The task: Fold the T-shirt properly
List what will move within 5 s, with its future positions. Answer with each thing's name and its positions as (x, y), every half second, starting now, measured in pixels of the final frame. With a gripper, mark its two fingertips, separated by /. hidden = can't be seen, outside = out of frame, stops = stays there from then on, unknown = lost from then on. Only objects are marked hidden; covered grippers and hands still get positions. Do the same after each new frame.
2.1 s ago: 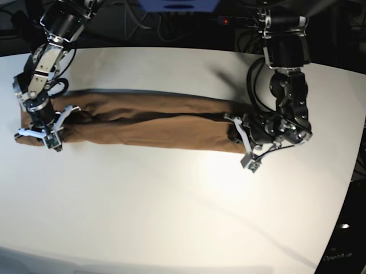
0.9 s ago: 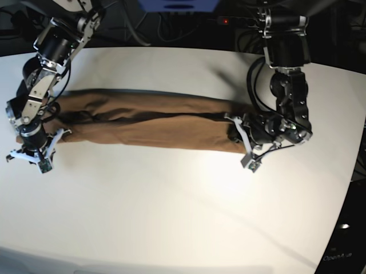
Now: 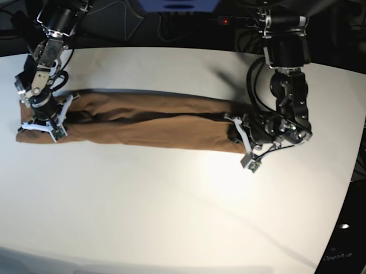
brown T-shirt: (137, 120) (137, 120) (137, 120) (137, 120) (137, 120) (137, 120) (137, 120) (137, 120) (139, 116) (139, 112) (140, 110)
robot's right gripper: (59, 137)/(59, 137) (64, 111)/(63, 111) (68, 135)/(67, 135) (33, 170)/(33, 170) (39, 142)/(39, 142) (66, 149)/(65, 149) (72, 148)/(71, 148) (79, 144)/(78, 144) (75, 118)/(75, 118) (70, 107)/(69, 107) (54, 107)/(53, 107)

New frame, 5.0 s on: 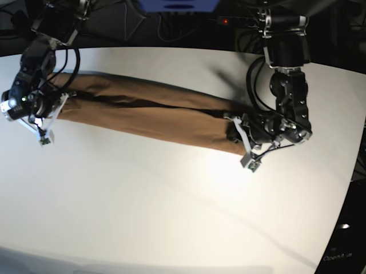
brown T-shirt: (140, 110) (141, 110) (143, 114) (146, 110) (147, 110) (148, 111) (149, 111) (149, 111) (148, 111) (147, 111) (144, 112)
robot's left gripper: (233, 130)/(232, 129) (232, 127)/(230, 126) (234, 121)/(233, 121) (250, 119)/(249, 118) (273, 120)/(272, 119) (315, 127)/(283, 115) (284, 108)/(254, 97) (280, 110)/(251, 100) (267, 112)/(246, 106) (256, 105)/(253, 104) (247, 105)/(245, 105)
robot's right gripper: (54, 107)/(53, 107) (50, 105)/(49, 105) (53, 119)/(52, 119) (56, 121)/(56, 121) (57, 123)/(56, 123) stops

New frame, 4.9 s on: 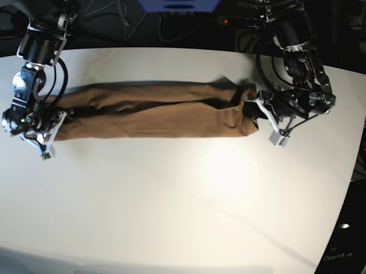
brown T-shirt: (145, 112) (141, 115) (136, 118) (132, 120) (128, 121) (125, 121) (120, 120) stops
robot's left gripper: (247, 105)/(245, 105) (255, 104)/(253, 103) (258, 121)/(255, 120) (229, 137)/(227, 135) (208, 138)/(206, 136) (171, 142)/(168, 141) (160, 123)/(158, 121) (140, 133)/(138, 132) (137, 138)/(135, 137) (130, 153)/(100, 140) (177, 137)/(149, 125)
robot's right gripper: (59, 123)/(58, 124) (61, 124)/(60, 124) (63, 125)/(63, 125) (64, 124)/(64, 124) (68, 127)/(68, 127) (70, 127)/(70, 128) stops

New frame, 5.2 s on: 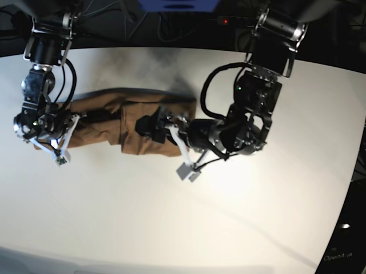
robot's left gripper: (171, 137)/(143, 125) (161, 142)/(133, 131) (165, 146)/(148, 142) (159, 139)/(157, 139) (159, 129)/(158, 129) (161, 128)/(160, 128) (153, 126)/(152, 126) (155, 121)/(154, 121) (161, 120)/(160, 120) (164, 120)/(163, 120) (179, 122)/(178, 122)
robot's right gripper: (73, 128)/(73, 129) (73, 128)/(73, 129) (74, 128)/(73, 128) (74, 128)/(73, 128) (74, 128)/(73, 128) (73, 128)/(73, 128) (64, 128)/(64, 128) (46, 134)/(46, 134) (43, 136)/(43, 136) (48, 136)/(37, 137) (39, 137)/(28, 137)

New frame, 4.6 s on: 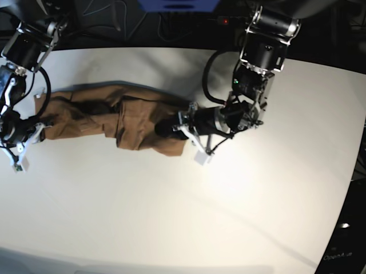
robot's left gripper: (167, 120)/(166, 120) (181, 119)/(180, 119) (194, 116)/(193, 116) (210, 118)/(209, 118) (219, 152)/(218, 152) (205, 154)/(204, 154) (210, 153)/(209, 153) (210, 154)/(209, 154) (210, 159)/(209, 159) (208, 160)/(208, 160) (186, 155)/(185, 155)
robot's right gripper: (45, 136)/(34, 138) (36, 134)/(26, 133) (39, 131)/(27, 131) (41, 134)/(29, 136) (28, 141)/(14, 143) (23, 127)/(0, 120) (38, 127)/(16, 120) (48, 120)/(27, 112) (58, 125)/(41, 117) (53, 120)/(49, 118) (54, 119)/(51, 118)

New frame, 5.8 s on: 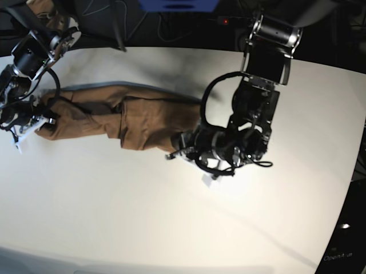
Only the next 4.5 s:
robot's left gripper: (178, 144)/(177, 144) (186, 144)/(184, 144) (184, 134)/(183, 134) (187, 132)/(186, 132) (188, 129)/(187, 129) stops
robot's right gripper: (54, 120)/(51, 119) (54, 120)/(51, 119) (54, 120)/(51, 119) (40, 137)/(37, 136) (51, 133)/(48, 132) (49, 133)/(46, 133) (48, 137)/(36, 133) (43, 148)/(31, 143) (45, 143)/(33, 137) (44, 131)/(29, 124)

